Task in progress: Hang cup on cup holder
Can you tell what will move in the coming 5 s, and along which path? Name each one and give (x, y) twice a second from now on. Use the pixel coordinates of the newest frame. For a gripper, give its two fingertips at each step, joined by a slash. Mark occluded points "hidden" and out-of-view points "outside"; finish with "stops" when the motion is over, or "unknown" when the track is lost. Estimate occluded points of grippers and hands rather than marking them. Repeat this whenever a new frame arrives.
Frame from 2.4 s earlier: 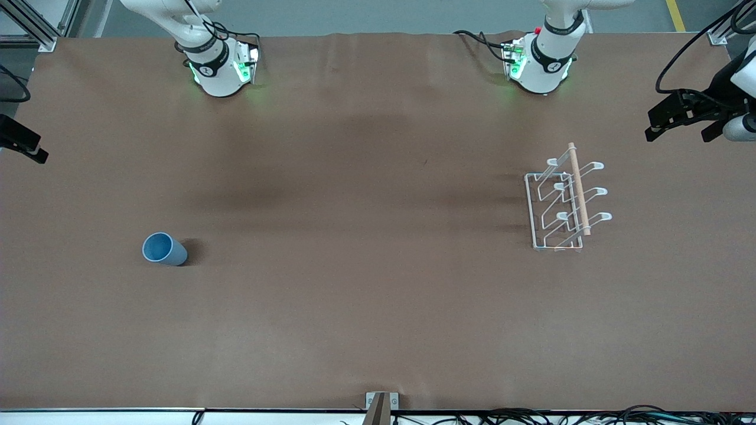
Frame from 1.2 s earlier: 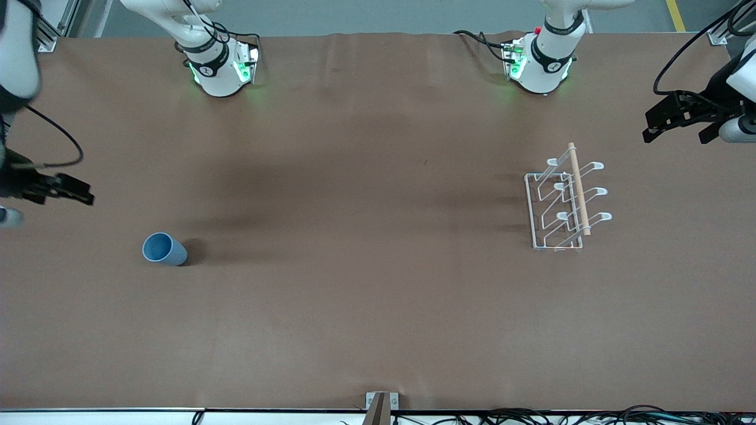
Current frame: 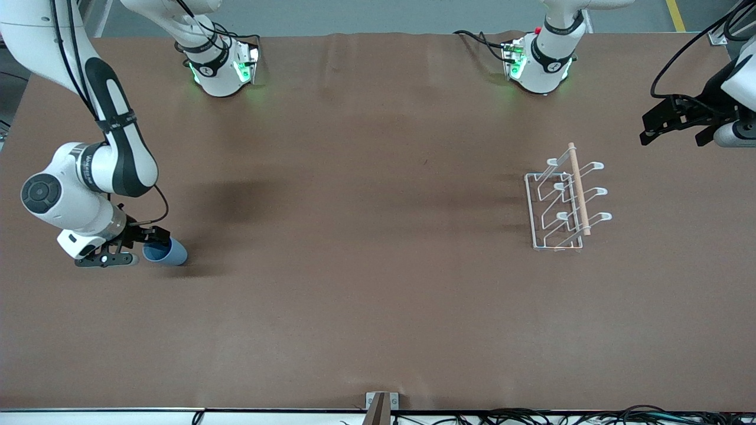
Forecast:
blue cup: (164, 249) (164, 249) (162, 247) (185, 229) (240, 205) (306, 184) (353, 165) (393, 149) (396, 151) stops
robot's left gripper: (644, 141)/(695, 142) (642, 142)/(693, 143) (641, 142)/(692, 143) (634, 141)/(686, 143) (613, 132)/(665, 147) (575, 113)/(612, 149) (482, 106)/(501, 148) (428, 111)/(439, 154) (402, 124)/(411, 166) (389, 131)/(397, 169) (390, 136)/(397, 168)
robot's right gripper: (132, 244)/(165, 243) (144, 246)/(164, 245) (151, 250)/(152, 250) (152, 235)/(154, 235) (224, 210)/(226, 209) (312, 177)/(313, 176) (370, 151)/(370, 150) (386, 150)/(387, 149) stops

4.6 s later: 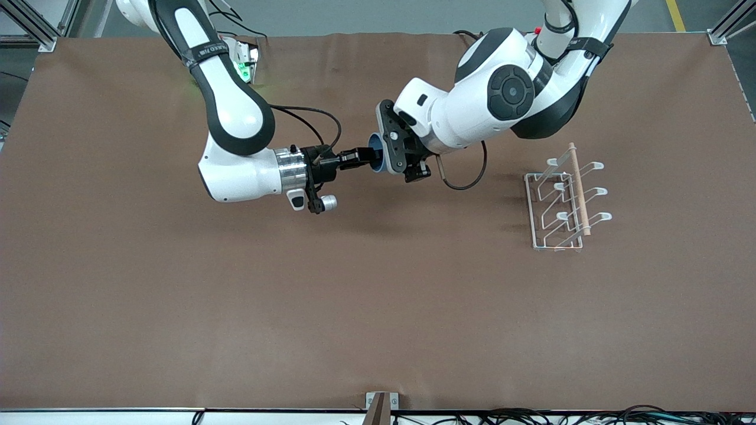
blue cup: (397, 152) (399, 152) (439, 160) (502, 172) (564, 184) (581, 204) (572, 208) (561, 211) (554, 222) stops
robot's left gripper: (390, 132)/(397, 169) (391, 136)/(397, 168) (420, 142)/(430, 173) (506, 157)/(512, 188) (564, 172)/(566, 202) (589, 194)/(589, 224) (577, 196)/(578, 224) (572, 194)/(577, 222) (576, 197)/(591, 226) (571, 198)/(613, 209) (605, 198)/(654, 198)
robot's right gripper: (389, 152)/(390, 152) (390, 152)/(390, 151) (373, 162)/(382, 158) (263, 205)/(281, 203) (147, 224)/(180, 224) (38, 215)/(83, 218) (7, 152)/(56, 158) (4, 160)/(52, 165) (5, 162)/(56, 166) stops

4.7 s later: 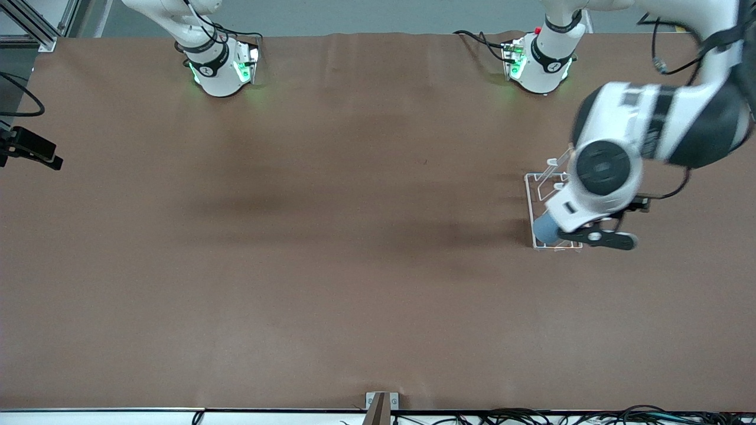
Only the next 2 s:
robot's left gripper: (580, 201)/(627, 207) (620, 188)/(668, 185) (636, 149)/(682, 145) (660, 146)/(712, 142) (656, 151)/(707, 147)

